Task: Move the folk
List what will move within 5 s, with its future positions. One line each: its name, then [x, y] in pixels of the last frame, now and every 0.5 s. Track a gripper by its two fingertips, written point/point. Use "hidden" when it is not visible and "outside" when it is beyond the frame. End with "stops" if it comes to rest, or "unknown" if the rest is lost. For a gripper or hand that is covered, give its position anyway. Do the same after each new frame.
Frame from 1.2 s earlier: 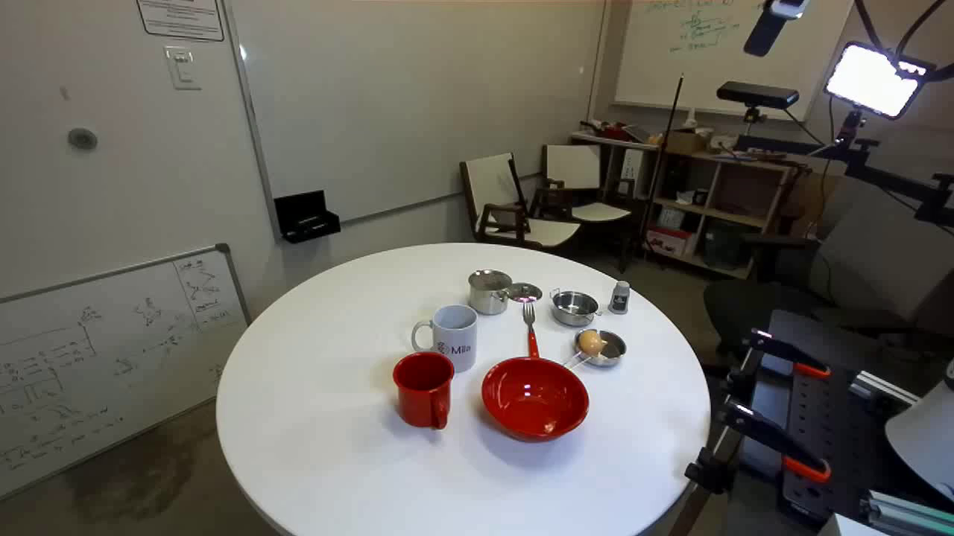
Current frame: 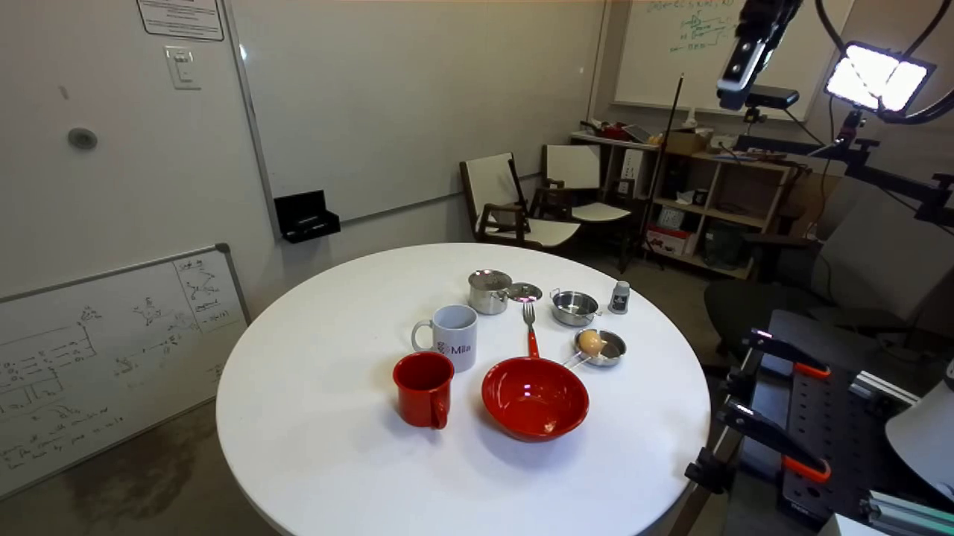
gripper: [725, 109]/[722, 95] [664, 178]/[628, 181] [638, 236]/[596, 251] [629, 244]/[587, 259] [612, 250]/[572, 264] [569, 284]/[532, 294] [554, 307]/[515, 314] [551, 325]/[512, 331] [550, 337]/[509, 342] [551, 345]/[519, 348] [537, 347]/[528, 348]

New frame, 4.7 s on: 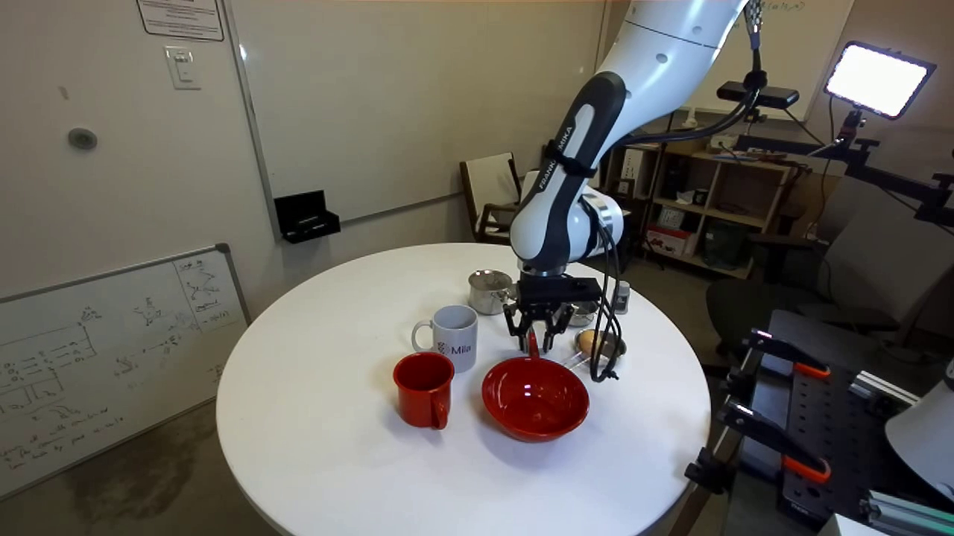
red-handled fork: [531, 332] [533, 331] [540, 321] [527, 299] [495, 277] [474, 285] [487, 309] [484, 319] [485, 331] stops
gripper: [545, 349]/[524, 350] [536, 347]/[528, 348] [545, 339]/[536, 339] [537, 312]/[528, 313] [514, 290]/[506, 293] [497, 297]/[492, 301] [515, 314]/[512, 319] [512, 324]/[509, 329] [512, 338]/[509, 342] [514, 336]/[503, 347] [523, 312]/[500, 331]

